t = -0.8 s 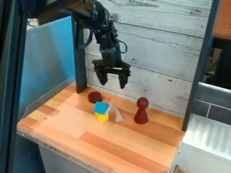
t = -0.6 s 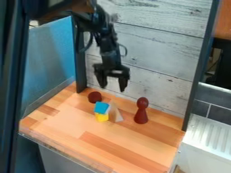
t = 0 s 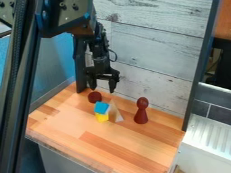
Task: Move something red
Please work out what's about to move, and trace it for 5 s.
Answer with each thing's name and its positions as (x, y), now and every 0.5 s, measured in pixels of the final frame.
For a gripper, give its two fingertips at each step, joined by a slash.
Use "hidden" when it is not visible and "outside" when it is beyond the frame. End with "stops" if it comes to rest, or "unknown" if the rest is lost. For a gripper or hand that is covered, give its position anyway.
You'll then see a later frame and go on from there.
dark red disc: (95, 97) (95, 97) (96, 97) (97, 97) (98, 97) (101, 101) (103, 98) (104, 92) (102, 92) (108, 104) (122, 125)
black robot gripper: (93, 90)/(112, 93) (89, 91)/(107, 95) (90, 94)/(107, 97) (90, 96)/(106, 99) (91, 99)/(105, 101) (94, 104)/(108, 105) (96, 99)/(110, 101) (97, 93)/(111, 96) (95, 92)/(110, 96) (101, 104)/(115, 108) (117, 125)/(130, 131)

